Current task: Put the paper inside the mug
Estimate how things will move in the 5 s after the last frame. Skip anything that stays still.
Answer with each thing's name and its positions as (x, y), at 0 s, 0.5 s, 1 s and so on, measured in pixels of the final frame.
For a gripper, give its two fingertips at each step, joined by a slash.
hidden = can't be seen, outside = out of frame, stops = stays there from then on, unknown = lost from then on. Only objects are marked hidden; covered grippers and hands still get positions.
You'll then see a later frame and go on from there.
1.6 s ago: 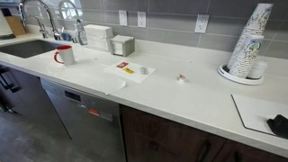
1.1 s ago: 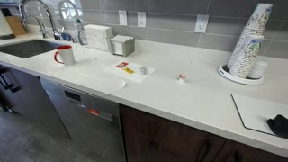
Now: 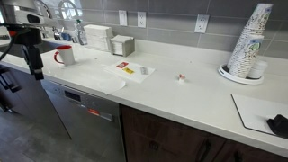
gripper: (41, 79)/(36, 75) (71, 80)/(64, 76) (87, 87)/(79, 82) (88, 87)/(79, 82) (102, 87)/(89, 83) (110, 93)/(94, 89) (114, 90)/(98, 87) (114, 90)/(98, 87) (115, 92)/(100, 89) (112, 90)/(104, 88) (109, 88)/(108, 88)

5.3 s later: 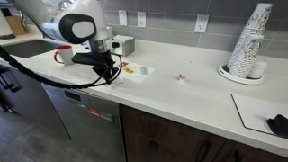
white paper: (112, 79) (97, 50) (82, 42) (68, 35) (54, 28) (57, 34) (60, 40) (62, 42) (62, 44) stops
gripper: (110, 84)/(109, 84) (97, 56)/(97, 56) (73, 42)/(73, 42) (73, 41)/(73, 41) (53, 32)/(53, 32) (52, 38)/(52, 38) (61, 44)/(61, 44) (65, 45)/(64, 45) (67, 46)/(67, 46) (68, 47)/(68, 47) (68, 48)/(67, 49)

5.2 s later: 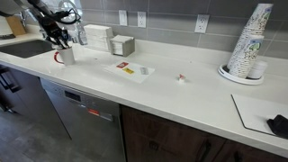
gripper: (69, 47)/(66, 49) (72, 42)/(62, 48) (71, 40)/(64, 44) (65, 39)/(64, 40) (63, 40)/(63, 40) (64, 44)/(64, 44) (64, 47)/(64, 47) (64, 50)/(64, 50) (65, 53)/(64, 53) stops

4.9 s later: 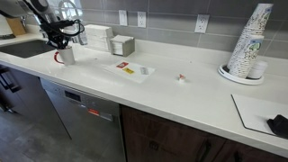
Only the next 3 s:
gripper: (66, 54)/(66, 54) (67, 49)/(67, 49) (65, 46)/(65, 46) (62, 41)/(59, 41) (69, 32)/(55, 34) (73, 32)/(53, 32) (61, 25)/(40, 25)

